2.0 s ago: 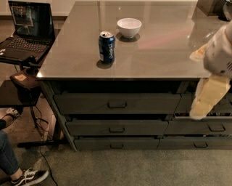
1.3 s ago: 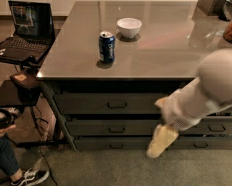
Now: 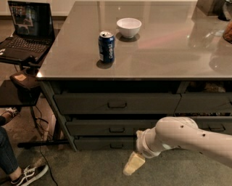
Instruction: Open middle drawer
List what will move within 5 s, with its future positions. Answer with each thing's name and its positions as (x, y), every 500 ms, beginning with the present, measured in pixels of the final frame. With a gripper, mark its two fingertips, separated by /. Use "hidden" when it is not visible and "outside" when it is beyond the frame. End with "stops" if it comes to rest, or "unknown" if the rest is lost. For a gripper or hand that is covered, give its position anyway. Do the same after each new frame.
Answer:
robot gripper: (138, 132)/(126, 173) (142, 127)/(128, 166) (146, 122)/(129, 160) (146, 114)/(131, 151) (147, 107)/(133, 143) (148, 116)/(134, 151) (149, 119)/(135, 152) (151, 120)/(136, 150) (152, 119)/(137, 148) (151, 119)/(136, 146) (148, 117)/(134, 141)

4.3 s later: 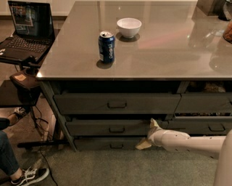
gray drawer with metal handle: (117, 116) (117, 116) (117, 116) (117, 116) (117, 116) (117, 117) (117, 118) (117, 120) stops
robot gripper: (152, 119)/(137, 147) (149, 118)/(135, 143) (146, 116)/(133, 138) (144, 116)/(131, 134) (142, 117)/(132, 130) (140, 118)/(132, 131) (138, 120)/(132, 132) (138, 121)/(132, 134) (138, 122)/(132, 134) stops

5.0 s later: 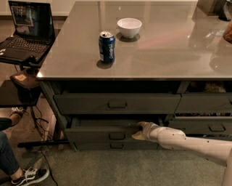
gray drawer with metal handle: (117, 121) (117, 123) (117, 124) (117, 125) (117, 126) (117, 127) (117, 128) (117, 129) (117, 132) (117, 133) (117, 133)
robot gripper: (138, 124)/(132, 136) (138, 127)/(133, 139) (138, 129)/(133, 141) (138, 129)/(133, 141) (138, 130)/(133, 142) (139, 132)/(133, 144) (139, 134)/(134, 146) (139, 135)/(135, 147) (140, 138)/(135, 151) (141, 141)/(135, 154) (141, 142)/(136, 154)

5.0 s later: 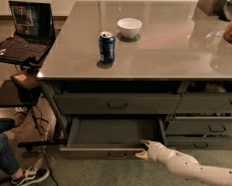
gray drawer with metal handle: (117, 133) (117, 134) (117, 135) (117, 136) (117, 137) (117, 137) (117, 138) (117, 141) (117, 142) (117, 143) (117, 145)
robot gripper: (141, 142)/(136, 154) (142, 143)/(137, 156) (142, 144)/(138, 157) (142, 146)/(138, 159) (142, 147)/(138, 161) (143, 148)/(139, 161) (143, 150)/(139, 164) (144, 154)/(139, 168) (144, 156)/(139, 170) (145, 158)/(140, 172) (146, 161)/(140, 175)

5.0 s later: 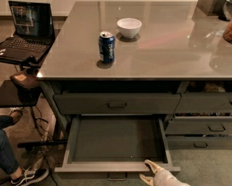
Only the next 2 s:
robot gripper: (146, 161)/(140, 175) (146, 161)/(140, 175) (146, 161)/(140, 175) (148, 159)/(140, 177) (154, 152)/(139, 185)

